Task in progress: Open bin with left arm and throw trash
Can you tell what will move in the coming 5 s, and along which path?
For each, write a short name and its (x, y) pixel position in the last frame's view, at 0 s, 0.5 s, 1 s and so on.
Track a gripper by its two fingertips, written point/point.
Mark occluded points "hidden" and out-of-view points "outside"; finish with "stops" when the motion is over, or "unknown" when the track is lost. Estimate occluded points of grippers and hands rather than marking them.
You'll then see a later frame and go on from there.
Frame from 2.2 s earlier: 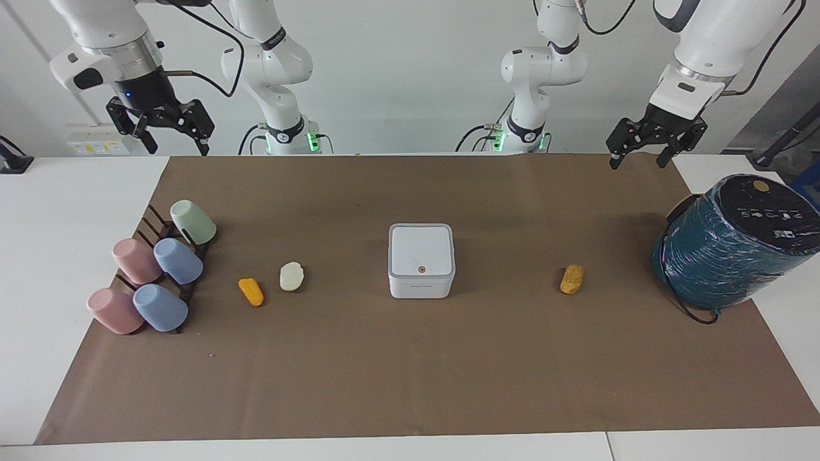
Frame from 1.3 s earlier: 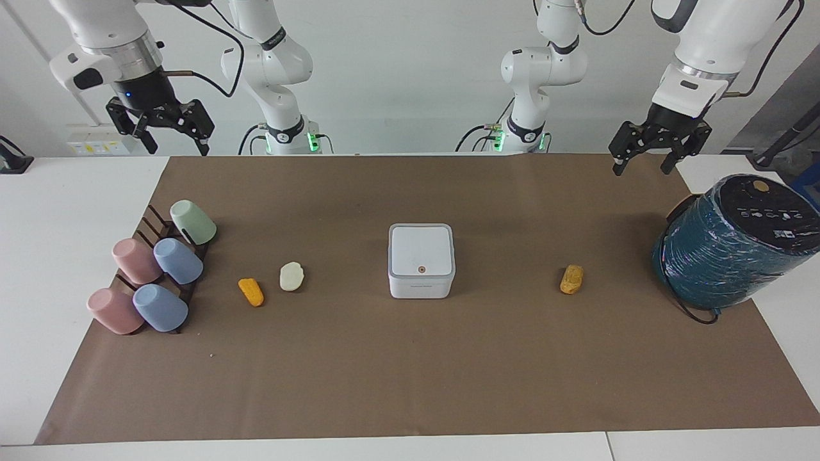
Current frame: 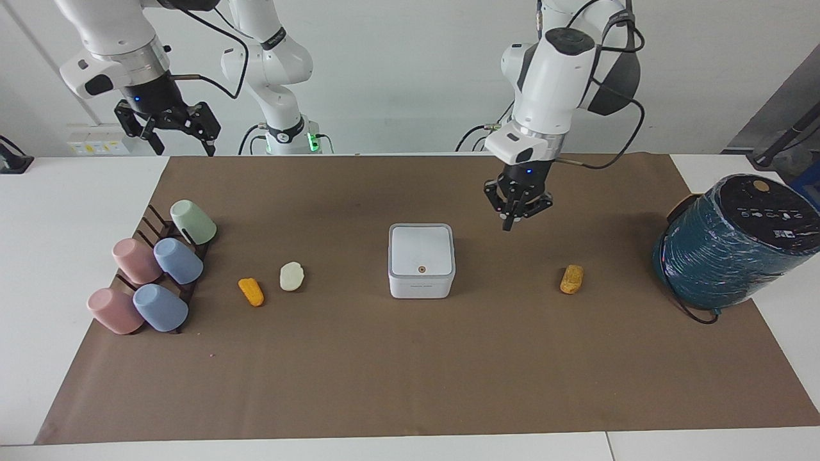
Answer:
off-white lump: (291, 275) (291, 275) (291, 275) (291, 275) (291, 275) (291, 275) (291, 278) (317, 263) (353, 241) (374, 244) (413, 256)
robot's left gripper: (469, 244)/(469, 244) (436, 260)/(436, 260) (423, 272)/(423, 272) (433, 248)/(433, 248) (498, 200)/(499, 200) (568, 211)/(569, 211) (586, 218)/(611, 219) (586, 233)/(628, 236) (578, 262)/(618, 269) (563, 273)/(600, 282) (570, 284)/(588, 289)
robot's right gripper: (163, 153)/(210, 154) (164, 154)/(211, 155) (188, 196)/(233, 196) (247, 265)/(286, 262) (276, 274)/(312, 271) (279, 279)/(308, 277) (289, 282)/(298, 281) (292, 263)/(295, 263) (360, 241)/(363, 242) (417, 251)/(420, 252) (415, 255)/(418, 256)

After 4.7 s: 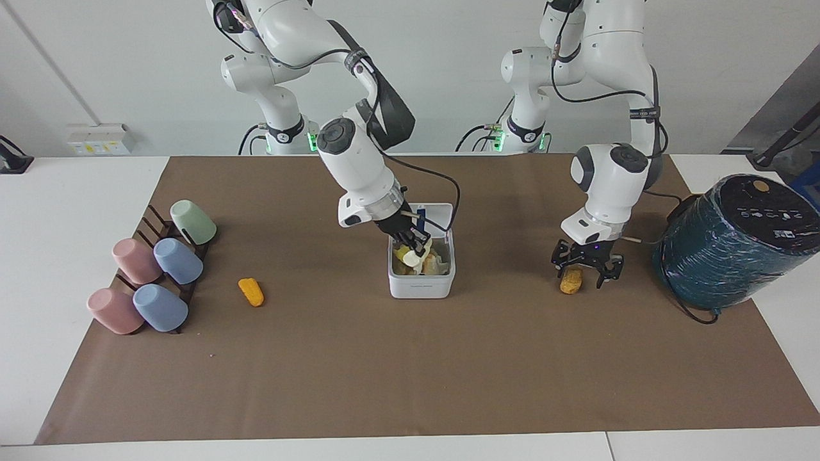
golden-brown nugget: (571, 279) (578, 282) (584, 279) (534, 267) (477, 254) (447, 246) (425, 241) (415, 243) stops
orange oblong piece: (251, 292) (251, 292) (251, 292) (251, 292) (251, 292) (251, 292) (251, 292) (250, 292) (260, 283) (312, 259) (383, 249)
robot's left gripper: (562, 279)/(597, 287) (573, 285)/(590, 290) (572, 270)/(590, 274) (520, 267)/(539, 271) (461, 254)/(479, 259) (416, 238)/(441, 247) (418, 232)/(456, 245) (486, 223)/(527, 230) (565, 198)/(607, 199) (592, 169)/(638, 169) (598, 170)/(642, 169)
robot's right gripper: (417, 254)/(420, 255) (414, 257)/(417, 258) (409, 252)/(425, 259) (400, 232)/(428, 243) (331, 252)/(365, 258) (248, 279)/(288, 267) (234, 298)/(268, 278) (237, 302)/(260, 288) (247, 293)/(262, 287) (315, 254)/(331, 252) (389, 245)/(403, 247)

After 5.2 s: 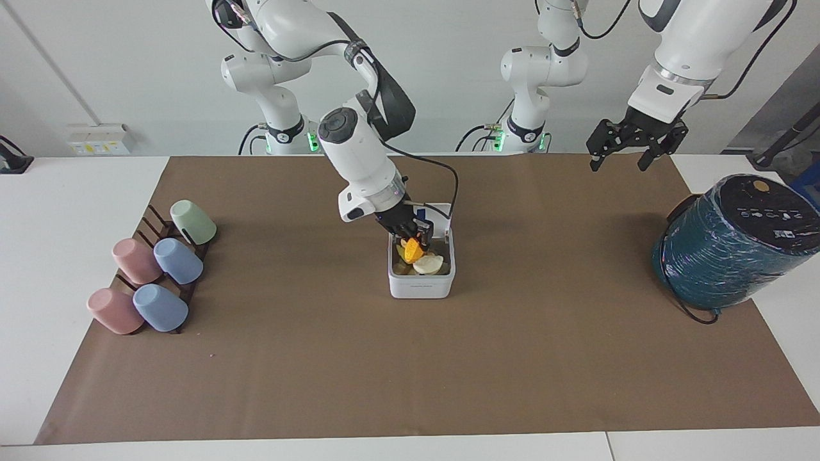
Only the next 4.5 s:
robot's right gripper: (411, 244)/(423, 248) (417, 253)/(429, 257) (417, 257)/(429, 261) (418, 257)/(429, 262) (415, 252)/(436, 260) (402, 233)/(434, 242) (327, 240)/(365, 246) (228, 222)/(274, 223) (159, 168)/(206, 170) (169, 173)/(215, 174)

